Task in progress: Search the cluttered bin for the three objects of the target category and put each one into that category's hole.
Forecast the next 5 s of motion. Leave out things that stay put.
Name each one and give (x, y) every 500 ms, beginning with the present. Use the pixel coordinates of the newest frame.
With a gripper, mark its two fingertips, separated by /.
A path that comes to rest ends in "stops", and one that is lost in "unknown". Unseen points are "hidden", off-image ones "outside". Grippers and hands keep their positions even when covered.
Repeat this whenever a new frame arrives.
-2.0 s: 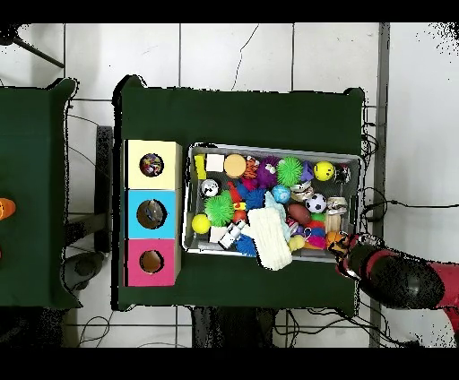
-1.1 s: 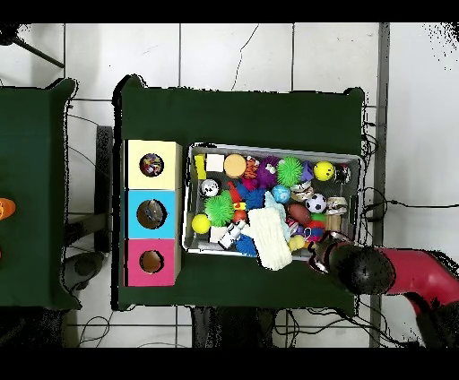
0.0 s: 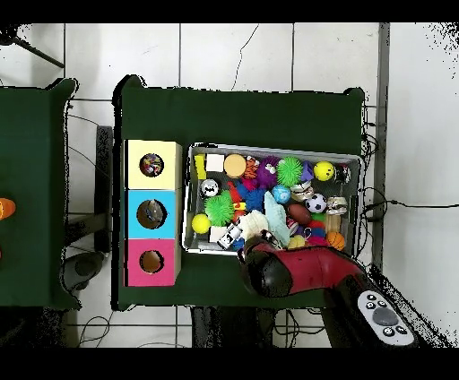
orange and black striped toy: (256, 242) (287, 258) (318, 282) (284, 268) (237, 263) (216, 262) (210, 270) (208, 271) (212, 267) (218, 265) (204, 271)
cream cloth: (258, 235) (263, 242) stops
gripper: (255, 238)/(255, 238) (288, 254)/(289, 254) (325, 278)/(326, 278) (281, 260)/(281, 260) (229, 257)/(229, 257) (214, 256)/(214, 256) (208, 266)/(208, 266) (206, 270)/(206, 269) (212, 262)/(212, 262) (217, 262)/(217, 262) (213, 267)/(213, 267)

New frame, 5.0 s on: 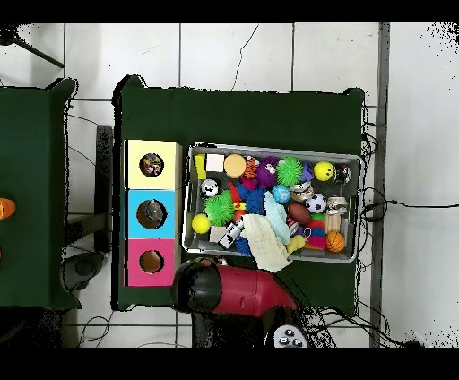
orange and black striped toy: (204, 271) (183, 287) (185, 289) (181, 287) (161, 285) (162, 284) (166, 284) (156, 289) (136, 301) (143, 293) (139, 291)
gripper: (213, 267)/(213, 267) (198, 288)/(198, 288) (200, 287)/(200, 287) (194, 286)/(195, 286) (170, 280)/(170, 280) (164, 284)/(164, 284) (178, 278)/(179, 278) (171, 282)/(172, 282) (148, 297)/(149, 297) (154, 290)/(154, 290) (156, 289)/(156, 289)

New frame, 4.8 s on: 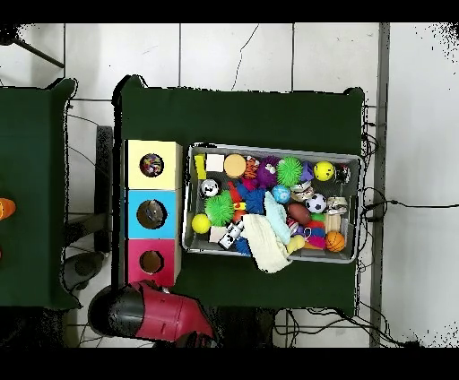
orange and black striped toy: (146, 291) (130, 291) (125, 292) (129, 294) (130, 285) (127, 268) (132, 258) (145, 253) (147, 252) (141, 254) (129, 259)
gripper: (159, 289)/(159, 289) (149, 289)/(149, 289) (142, 291)/(142, 291) (140, 310)/(140, 310) (136, 301)/(136, 300) (138, 274)/(138, 274) (145, 262)/(145, 262) (161, 245)/(161, 245) (171, 239)/(171, 239) (161, 240)/(162, 241) (145, 250)/(145, 250)

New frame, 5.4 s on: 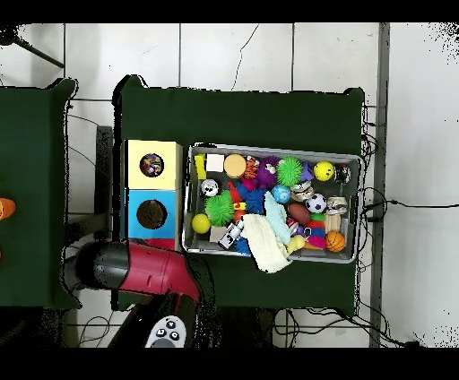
orange and black striped toy: (138, 258) (155, 255) stops
gripper: (154, 250)/(154, 250) (168, 251)/(168, 251) stops

